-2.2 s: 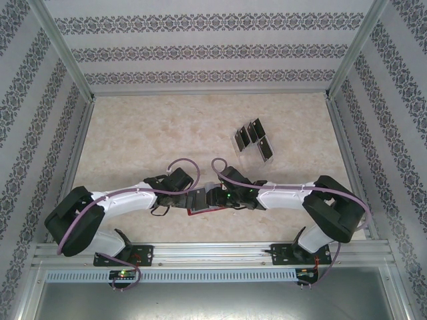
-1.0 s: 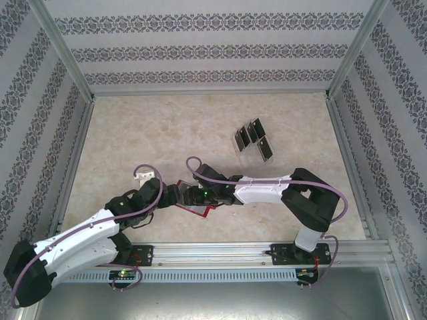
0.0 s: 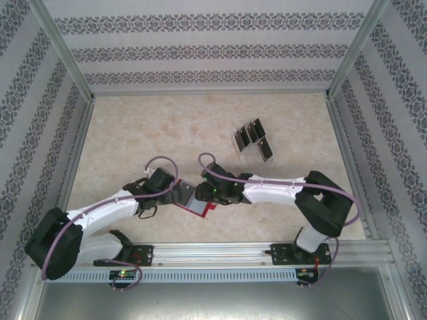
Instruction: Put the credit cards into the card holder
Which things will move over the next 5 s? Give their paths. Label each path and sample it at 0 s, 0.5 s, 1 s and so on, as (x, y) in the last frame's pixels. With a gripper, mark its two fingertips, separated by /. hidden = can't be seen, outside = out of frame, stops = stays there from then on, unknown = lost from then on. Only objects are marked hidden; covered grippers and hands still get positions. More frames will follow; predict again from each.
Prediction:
robot's left gripper: (152, 195)/(175, 193) (153, 196)/(176, 194) (154, 196)/(177, 194) (155, 196)/(178, 194) (152, 196)/(175, 192) (145, 194)/(168, 187) (143, 194)/(165, 187) (139, 196)/(162, 189) (141, 197)/(165, 191) (154, 189)/(177, 186) (163, 187)/(184, 183)
robot's right gripper: (198, 195)/(208, 196) (200, 196)/(209, 197) (197, 195)/(207, 197) (192, 193)/(201, 195) (185, 189)/(194, 192) (179, 187)/(188, 189) (165, 180)/(173, 182) (145, 167)/(153, 171) (191, 182)/(201, 184) (209, 192)/(220, 193) (213, 195)/(214, 195)

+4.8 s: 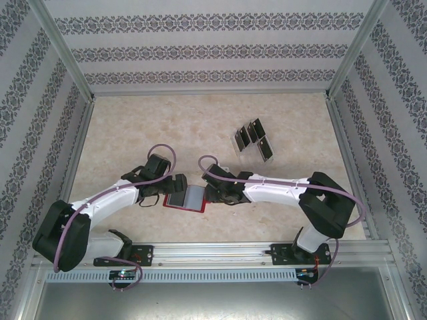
red card holder: (186, 197) (188, 197) (191, 197) (196, 197) (206, 197) (213, 196) (215, 196) (216, 196) (217, 195) (215, 195) (213, 193)
black credit card: (177, 195) (179, 195) (182, 196) (189, 195) hidden hidden hidden hidden hidden hidden hidden
robot's left gripper: (161, 187)/(183, 184) (166, 188)/(187, 184) (171, 190)/(190, 185) (181, 182)/(198, 177) (199, 186)/(215, 183) (207, 184)/(224, 180) (205, 176)/(224, 173) (216, 185)/(234, 182) (218, 186)/(236, 181) (217, 184)/(235, 180) (205, 168)/(222, 161)
robot's right gripper: (210, 195)/(219, 195) (219, 195)/(220, 195) (222, 193)/(223, 193) (222, 193)/(222, 193) (226, 193)/(226, 193) (233, 189)/(235, 189) (232, 183)/(240, 185) (235, 197)/(235, 197) (232, 202)/(232, 202) (228, 204)/(228, 204) (223, 201)/(223, 201)

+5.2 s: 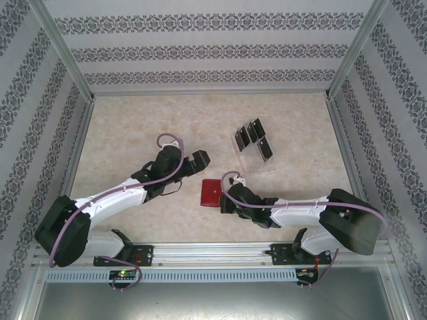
robot's left gripper: (190, 166)/(207, 157) (180, 182)/(201, 180) (188, 182)/(208, 183) (185, 179)/(207, 183) (183, 180)/(205, 184) (182, 182)/(204, 185) stops
robot's right gripper: (221, 200)/(221, 200) (218, 199)/(219, 199) (217, 199)/(218, 199) (226, 187)/(228, 187) (225, 190)/(232, 191) (221, 189)/(228, 189) (223, 187)/(230, 186) (222, 185)/(227, 185) (224, 186)/(226, 186) (223, 186)/(223, 186) (216, 186)/(216, 186)

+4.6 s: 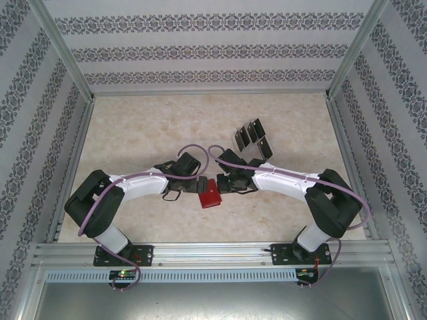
robot's right gripper: (223, 187)/(223, 187) (215, 186)/(215, 186) (212, 191)/(213, 191) (212, 191)/(212, 191) (212, 191)/(212, 191) (212, 189)/(212, 189) (209, 190)/(209, 190) stops

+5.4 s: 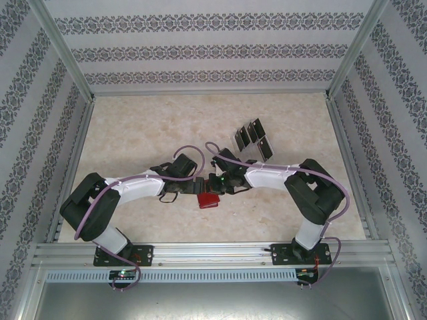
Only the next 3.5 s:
robot's left gripper: (177, 185)/(199, 186) (177, 185)/(199, 186) (177, 185)/(199, 186) (173, 154)/(197, 155) (109, 151)/(137, 146) (106, 162)/(132, 158) (122, 156)/(145, 155) (125, 150)/(148, 150)
robot's right gripper: (209, 192)/(209, 192) (207, 190)/(212, 191) (209, 175)/(221, 177) (255, 146)/(275, 153) (313, 132)/(338, 145) (301, 155)/(325, 165) (285, 147)/(309, 151) (283, 143)/(306, 146)

